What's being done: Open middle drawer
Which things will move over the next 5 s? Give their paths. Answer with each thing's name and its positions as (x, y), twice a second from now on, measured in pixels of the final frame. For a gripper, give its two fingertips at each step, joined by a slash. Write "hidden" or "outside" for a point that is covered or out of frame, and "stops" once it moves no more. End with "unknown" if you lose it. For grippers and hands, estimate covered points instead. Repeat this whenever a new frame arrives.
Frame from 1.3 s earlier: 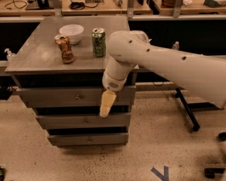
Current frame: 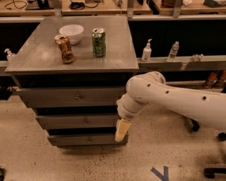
robot gripper: (118, 102)/(118, 140) (117, 103)/(117, 141) (116, 111)/(115, 148) (112, 117)/(113, 155) (115, 117)/(114, 153) (120, 112)/(116, 146) (116, 109)/(112, 143) (105, 109)/(103, 142) (100, 108)/(100, 139) (98, 107)/(99, 136) (96, 109)/(97, 135)

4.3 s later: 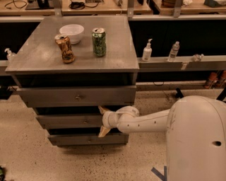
robot gripper: (99, 106)/(99, 136) (97, 108)/(98, 136) (95, 112)/(95, 133) (94, 113)/(95, 133) (94, 114)/(95, 135) (94, 115)/(95, 136) (94, 115)/(95, 136) (94, 115)/(96, 138) (94, 114)/(98, 144) (94, 111)/(98, 142) (93, 112)/(96, 139)

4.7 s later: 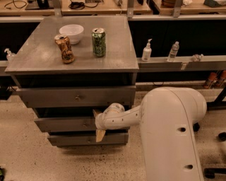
robot gripper: (94, 110)/(97, 141) (93, 112)/(96, 138) (93, 115)/(94, 135) (92, 118)/(93, 136) (92, 118)/(94, 139) (91, 117)/(95, 143) (91, 113)/(96, 144) (92, 113)/(96, 142) (93, 117)/(96, 142) (95, 119)/(96, 143) (95, 120)/(95, 140)

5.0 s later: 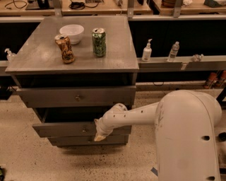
gray wooden drawer: (83, 123) (83, 124) (83, 125) (83, 126) (83, 128) (83, 128) (83, 128) (83, 128) (83, 128) (83, 130) (82, 132)
robot gripper: (95, 120)/(95, 140) (95, 122)/(95, 140) (95, 124)/(96, 141) (94, 126)/(95, 142) (93, 130)/(95, 144) (91, 126)/(97, 151) (90, 122)/(99, 159) (94, 122)/(101, 153) (97, 129)/(100, 152) (94, 133)/(98, 155) (91, 138)/(96, 158)

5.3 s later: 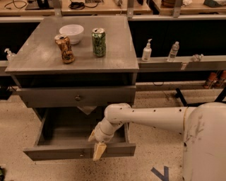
robot gripper: (89, 140)/(95, 159) (90, 129)/(96, 153) (93, 127)/(95, 141) (98, 131)/(98, 135) (101, 139)/(101, 140) (98, 142)/(99, 144) (97, 144)/(98, 146) (96, 145)/(97, 148) stops

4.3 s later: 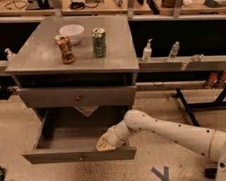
robot gripper: (97, 147)/(98, 150) (96, 146)/(97, 149) (95, 145)/(97, 147) (95, 144)/(96, 146) (94, 146)/(95, 148) stops

